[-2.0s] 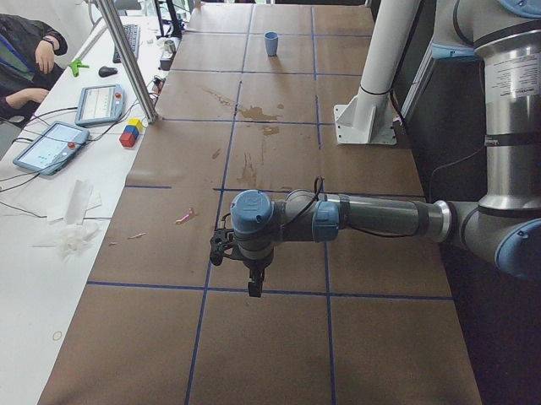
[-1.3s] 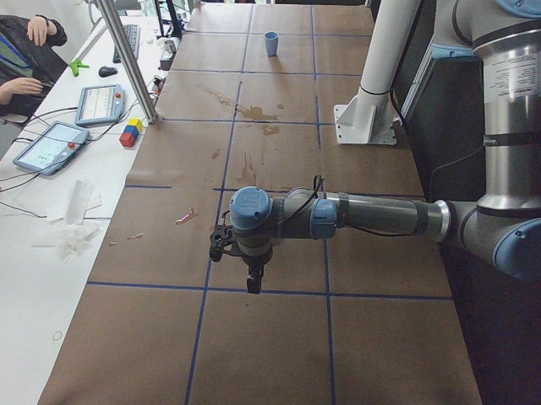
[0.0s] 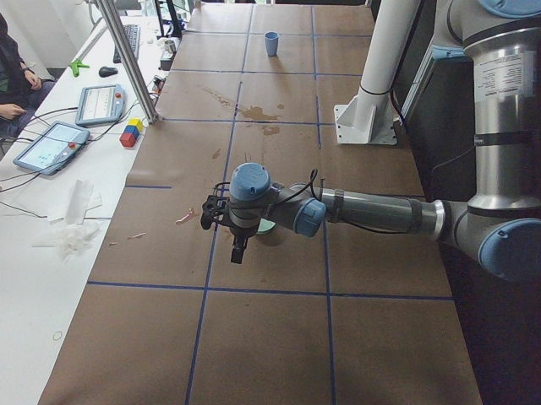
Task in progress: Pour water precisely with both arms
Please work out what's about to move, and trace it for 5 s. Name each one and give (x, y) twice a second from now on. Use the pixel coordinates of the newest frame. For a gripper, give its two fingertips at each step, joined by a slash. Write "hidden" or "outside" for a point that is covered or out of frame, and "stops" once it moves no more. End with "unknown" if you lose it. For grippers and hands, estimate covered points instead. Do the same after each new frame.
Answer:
light green bowl: (261, 222) (261, 222) (260, 222) (260, 222) (255, 205) (256, 171) (261, 128) (264, 115) stops
robot's left gripper: (238, 259)/(245, 231) (256, 248)/(258, 223) (265, 241)/(264, 219) (264, 241)/(262, 222) (261, 220)/(261, 220) (251, 168)/(251, 168) (262, 128)/(262, 128) (269, 122)/(269, 122) (270, 125)/(270, 123) (271, 123)/(268, 112) (270, 136)/(269, 120)

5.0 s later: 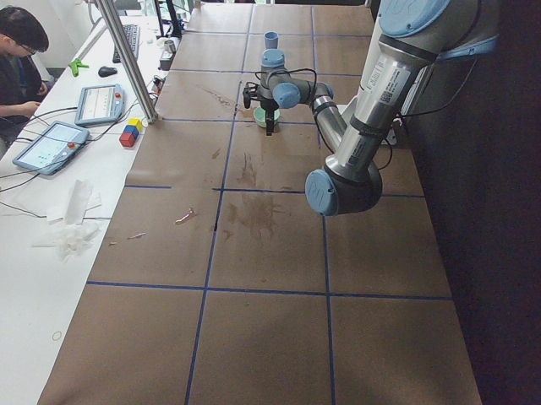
robot's right gripper: outside (280, 2)/outside (278, 14)/(276, 8) (284, 25)/(282, 18) (287, 32)/(285, 25) (286, 38)/(285, 30) (285, 44)/(284, 36) (283, 45)/(282, 37) (282, 46)/(281, 37) (280, 50)/(279, 41) (277, 48)/(276, 39)

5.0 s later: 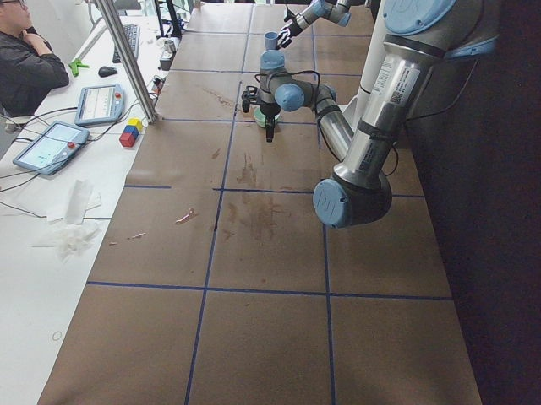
blue cup: (271, 44) (271, 44) (271, 44) (271, 44) (269, 43) (267, 42) (265, 44) (261, 49) hidden hidden hidden
robot's right gripper: (277, 48)/(276, 39) (273, 48)/(273, 39) (271, 49)/(271, 40) (270, 48)/(270, 40) (268, 46)/(268, 38) (266, 44)/(267, 37) (263, 48)/(263, 41) (258, 60)/(258, 51) (262, 77)/(261, 66) (266, 83)/(265, 69) (266, 88)/(265, 73)

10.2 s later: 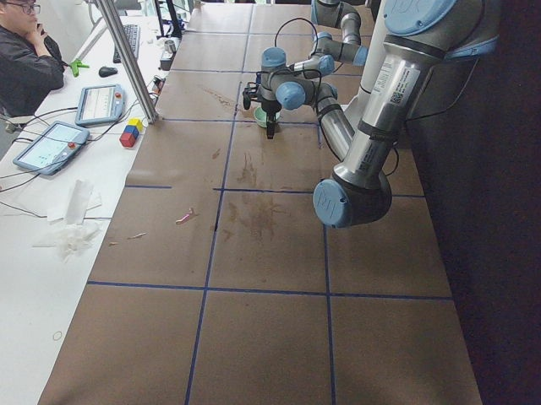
blue cup: hidden hidden (263, 76) (265, 68) (267, 59) (269, 51) (268, 47) stops
robot's right gripper: (265, 89)/(261, 73) (264, 91)/(261, 76) (263, 92)/(261, 79) (265, 81)/(263, 70) (268, 67)/(266, 56) (267, 58)/(266, 48) (266, 53)/(266, 44) stops

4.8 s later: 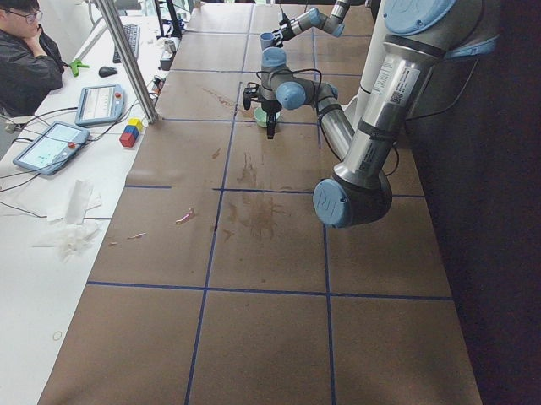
robot's right gripper: (266, 49)/(265, 41) (266, 49)/(265, 41) (267, 50)/(266, 40) (266, 49)/(266, 39) (268, 44)/(267, 34) (269, 44)/(269, 35) (271, 46)/(271, 37) (276, 48)/(275, 39) (280, 42)/(279, 34) (283, 36)/(281, 28) (285, 33)/(283, 25)

